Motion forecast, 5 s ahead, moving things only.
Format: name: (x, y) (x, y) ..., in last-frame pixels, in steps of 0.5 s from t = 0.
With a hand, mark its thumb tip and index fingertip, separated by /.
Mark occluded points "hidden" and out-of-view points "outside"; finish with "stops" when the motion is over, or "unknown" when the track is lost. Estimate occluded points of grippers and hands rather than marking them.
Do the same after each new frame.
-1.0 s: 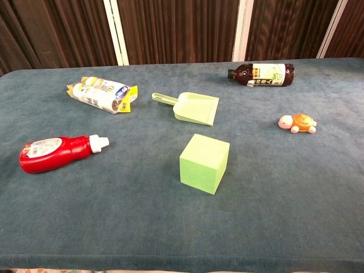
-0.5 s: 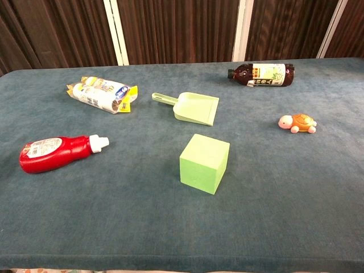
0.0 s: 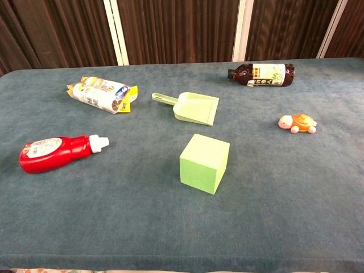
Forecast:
orange and pink toy turtle: (298, 123) (298, 123) (298, 123) (298, 122) (301, 117) (304, 115) (302, 115) (304, 117) (309, 121) (311, 120) (308, 119)
robot hand: outside (361, 121)/(347, 92) (322, 130)/(313, 107) (305, 130)/(300, 112) (306, 121)/(303, 109) (310, 121)/(306, 101) (310, 126)/(301, 89) (305, 130)/(297, 108) (304, 131)/(301, 114) (299, 129)/(303, 113) (304, 124)/(304, 103)

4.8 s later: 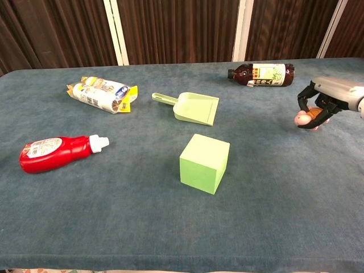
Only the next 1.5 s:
orange and pink toy turtle: (311, 117) (304, 121) stops
robot hand: (299, 126)/(305, 111) (312, 121)/(302, 90) (352, 80)/(338, 71) outside

